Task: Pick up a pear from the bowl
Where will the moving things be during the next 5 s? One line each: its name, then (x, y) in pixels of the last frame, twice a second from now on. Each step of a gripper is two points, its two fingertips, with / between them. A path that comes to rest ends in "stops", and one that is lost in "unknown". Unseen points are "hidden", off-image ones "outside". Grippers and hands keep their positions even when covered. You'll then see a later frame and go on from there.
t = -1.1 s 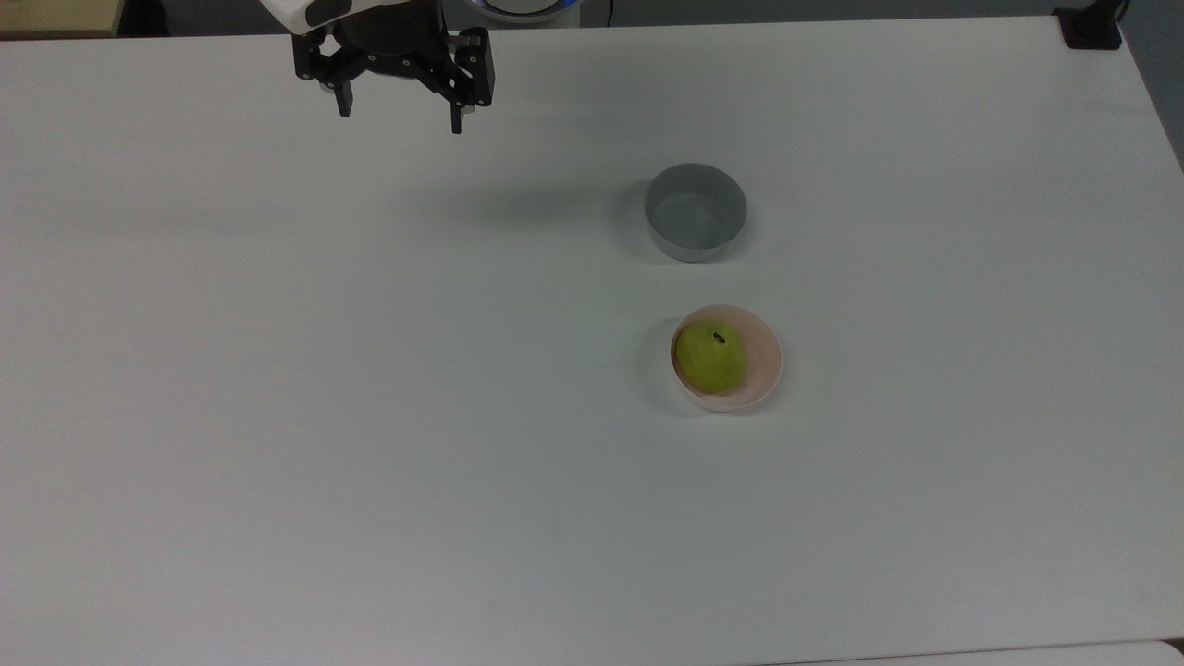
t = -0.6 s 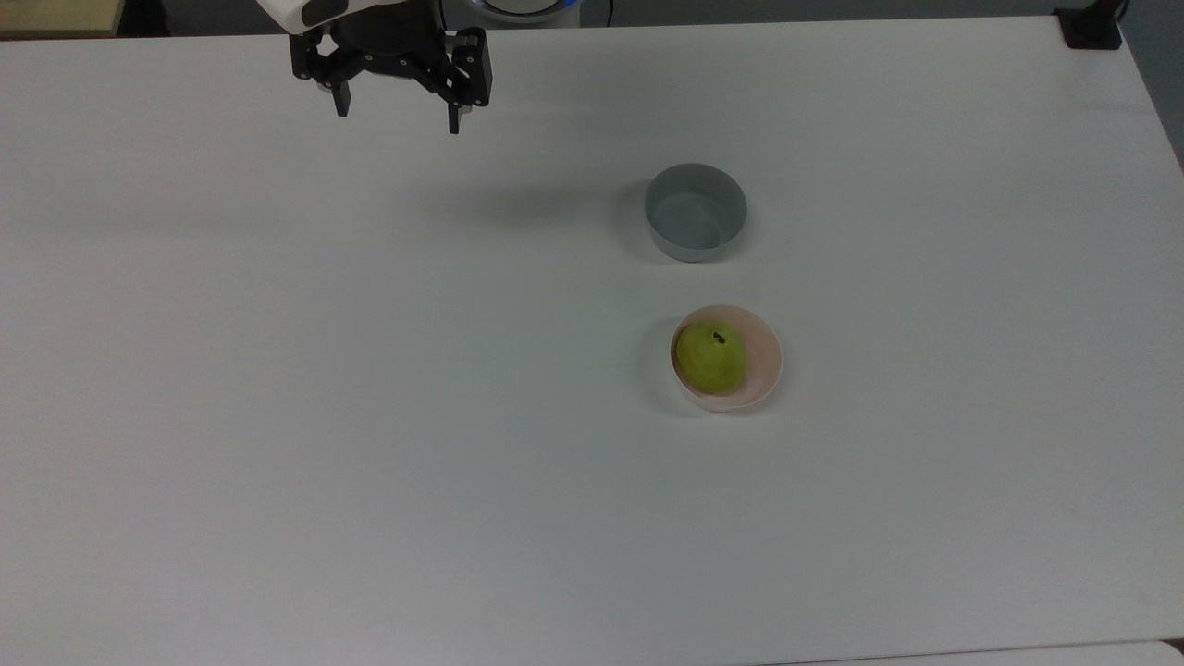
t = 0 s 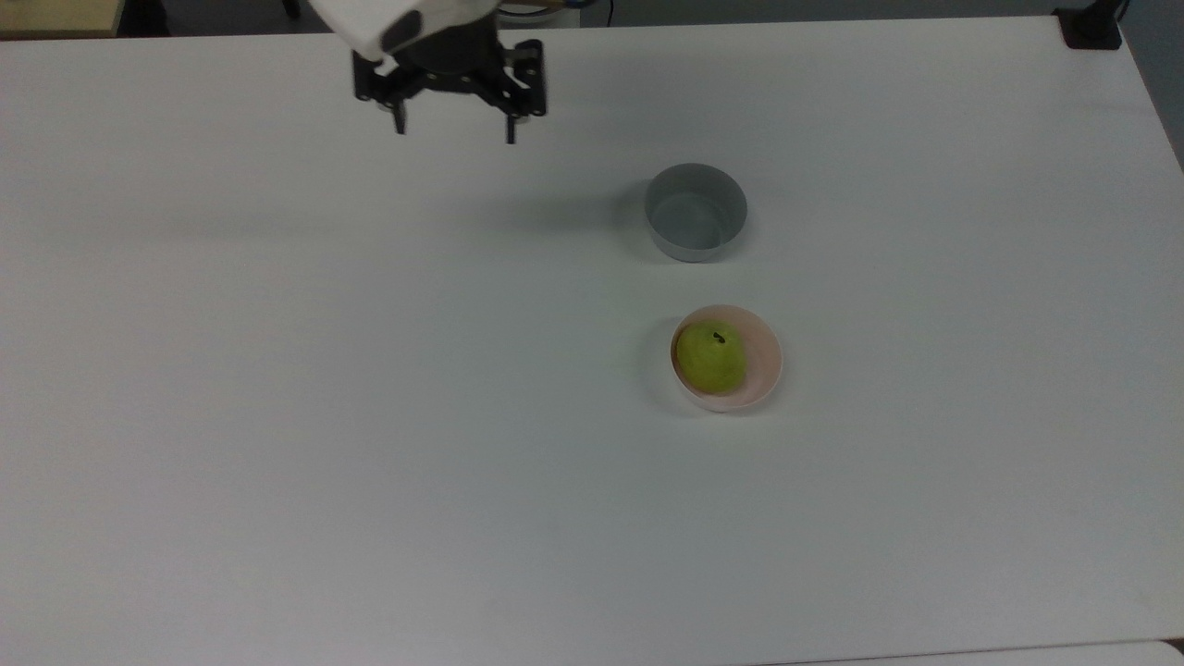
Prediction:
green pear: (710, 357) (710, 357) (710, 357) (712, 357) (716, 357) (721, 361) (673, 324) (495, 266) (358, 253) (363, 294) (372, 303)
gripper: (410, 127)/(511, 137) (548, 208)/(644, 202) (630, 285)/(717, 275) (684, 346)/(765, 336) (694, 357)/(768, 348) (699, 364)/(751, 358) (651, 326)/(714, 323) (438, 260)/(503, 258) (314, 246)/(376, 244) (328, 294)/(384, 290) (330, 305)/(397, 300)

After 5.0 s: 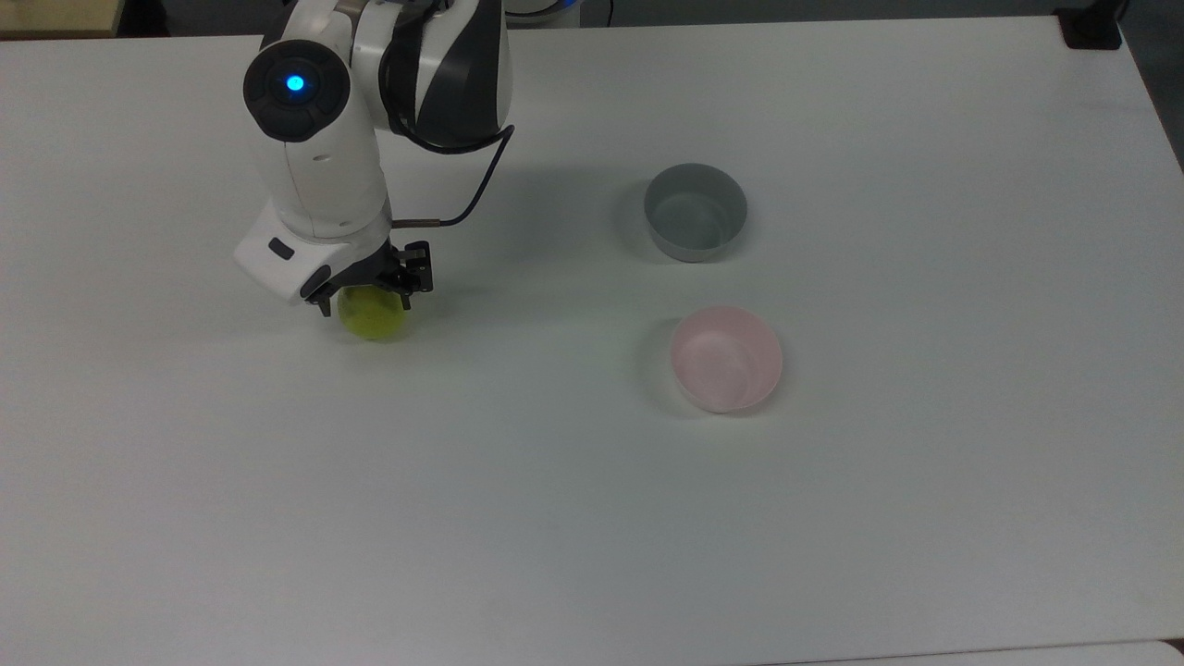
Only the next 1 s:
gripper: (329, 305)/(397, 300) (307, 296)/(396, 295) (299, 192)/(400, 205)

